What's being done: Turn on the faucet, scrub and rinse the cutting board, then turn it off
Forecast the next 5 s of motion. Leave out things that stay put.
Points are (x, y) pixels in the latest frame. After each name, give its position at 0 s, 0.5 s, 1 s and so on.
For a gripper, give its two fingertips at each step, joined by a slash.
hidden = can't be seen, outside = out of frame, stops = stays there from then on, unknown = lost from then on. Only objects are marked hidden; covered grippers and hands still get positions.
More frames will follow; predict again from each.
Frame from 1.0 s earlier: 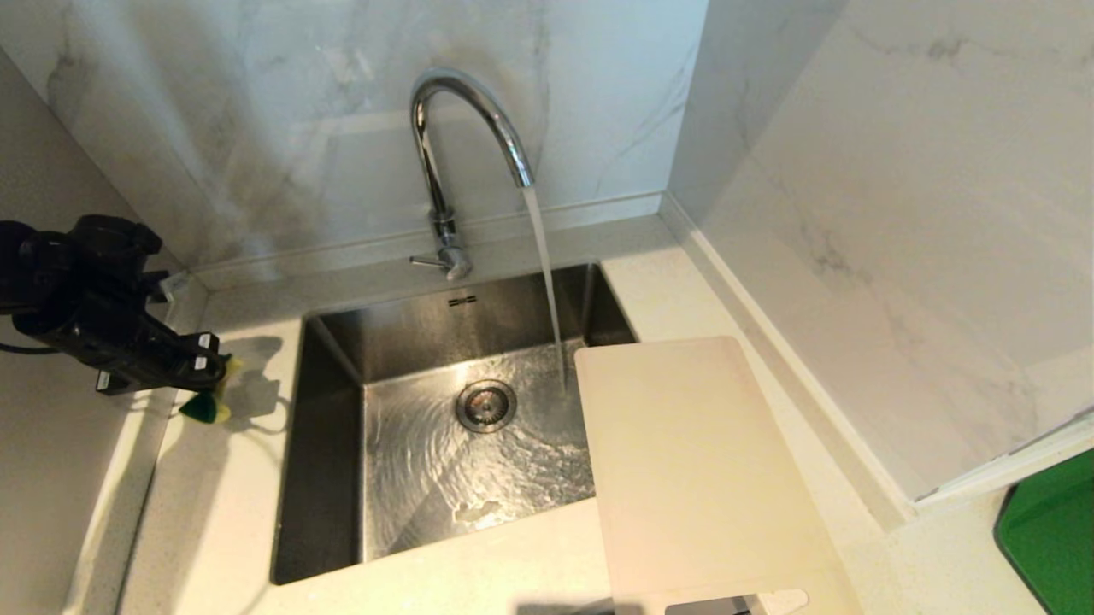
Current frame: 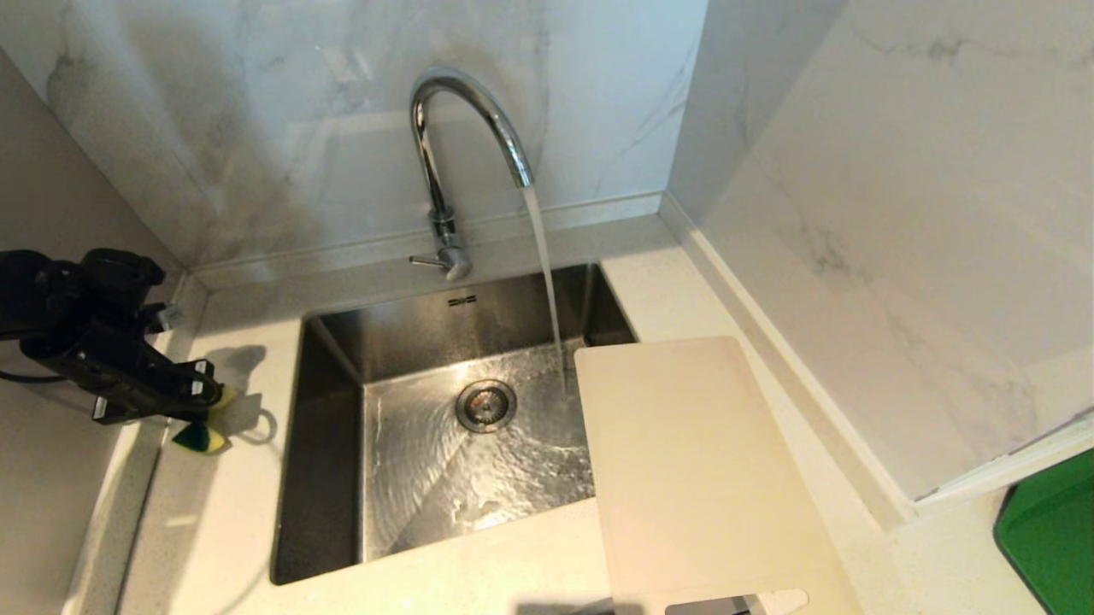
robot's left gripper: (199, 419)/(201, 419) (189, 406)/(191, 406) (185, 405)/(190, 404) (166, 419)/(221, 406) (131, 372)/(192, 357) (51, 255)/(53, 255) outside outside outside outside outside

